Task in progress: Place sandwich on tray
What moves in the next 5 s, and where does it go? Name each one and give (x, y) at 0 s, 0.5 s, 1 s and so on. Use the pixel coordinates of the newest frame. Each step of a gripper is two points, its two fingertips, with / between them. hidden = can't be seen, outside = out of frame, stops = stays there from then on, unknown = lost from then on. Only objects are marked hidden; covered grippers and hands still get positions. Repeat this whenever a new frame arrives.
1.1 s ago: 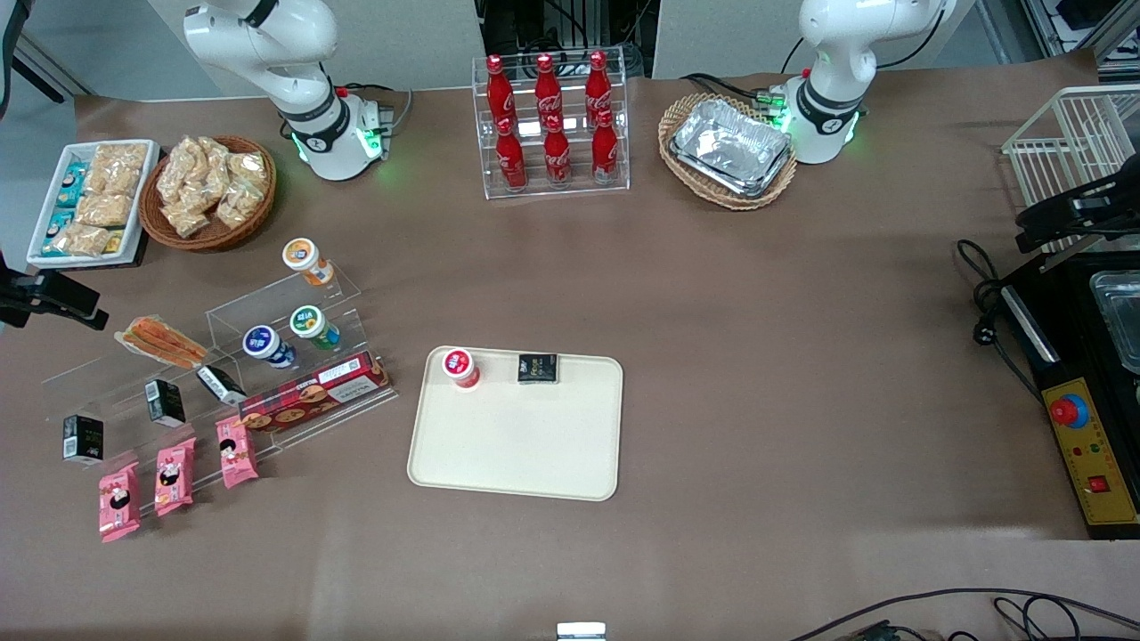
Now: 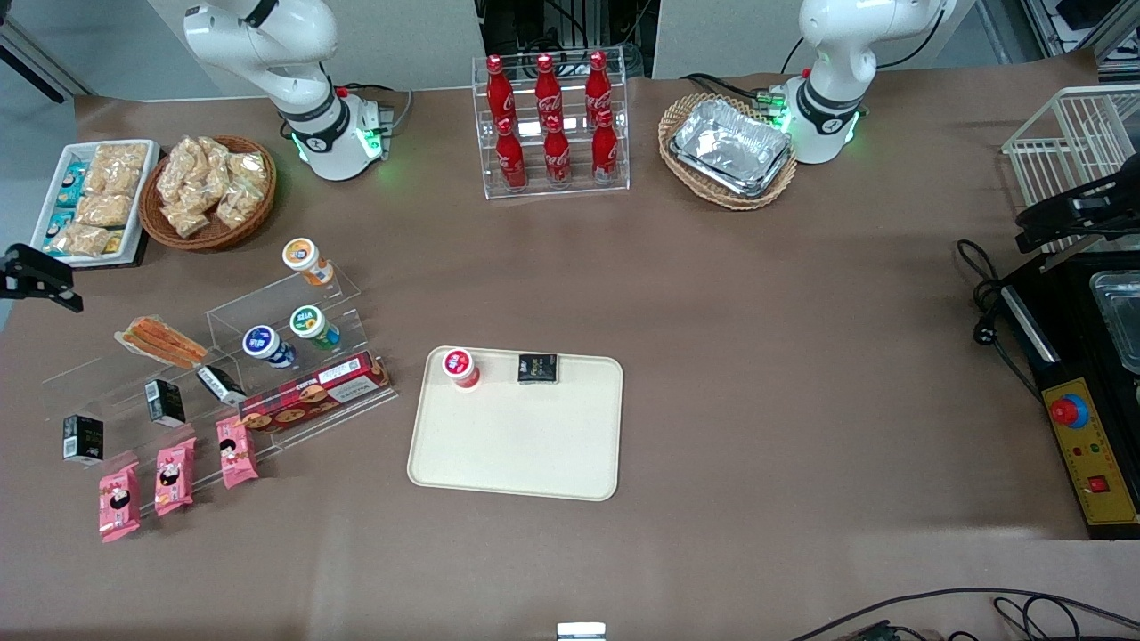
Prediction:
wrapped sandwich: (162, 340) (162, 340) (162, 340) (162, 340) (162, 340) (162, 340) (162, 340) (157, 344) (142, 362) (185, 395) (318, 422)
black two-finger gripper: (82, 303)/(78, 312) (97, 295)/(33, 344) (125, 306)/(79, 363) (137, 305)/(93, 360) (149, 305)/(107, 357) (161, 309)/(121, 358) (166, 317)/(133, 358) (153, 328)/(134, 355) (136, 342)/(113, 371) (173, 374)/(152, 401) (314, 404)/(293, 431)

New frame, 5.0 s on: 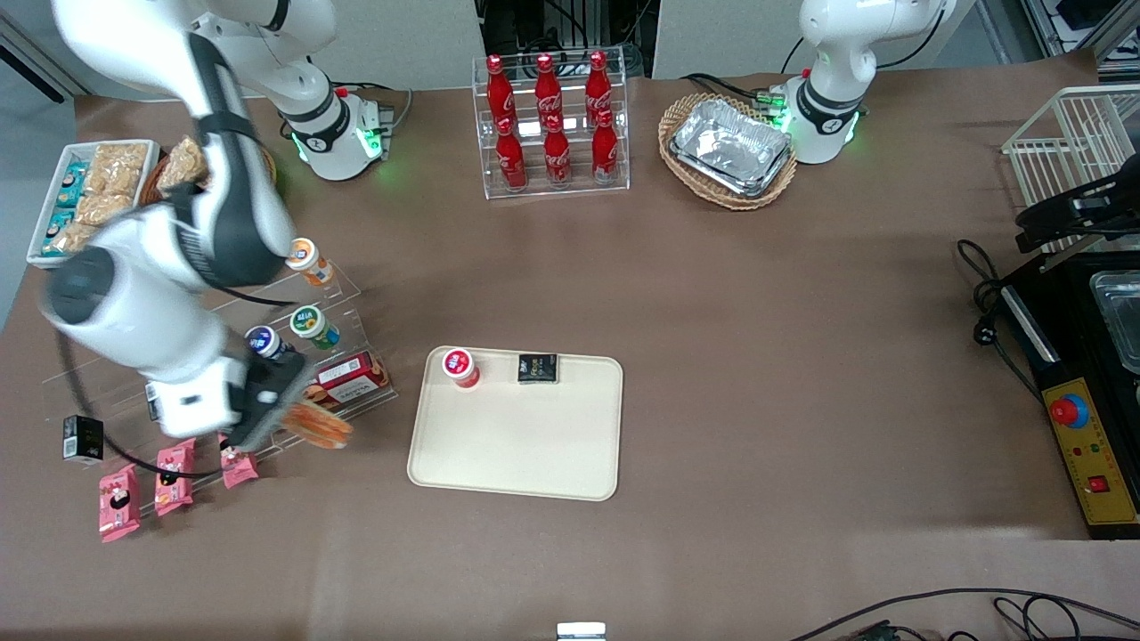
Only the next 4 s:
wrapped sandwich: (308, 420) (435, 441) (488, 456) (514, 455) stops
black two-finger gripper: (303, 402)/(281, 429) (455, 428)/(436, 453) (508, 445)/(491, 468) (536, 443)/(519, 467) (538, 440)/(508, 473) (529, 433)/(494, 469) (469, 387)/(431, 430) (343, 325)/(290, 361) (217, 274)/(141, 303)

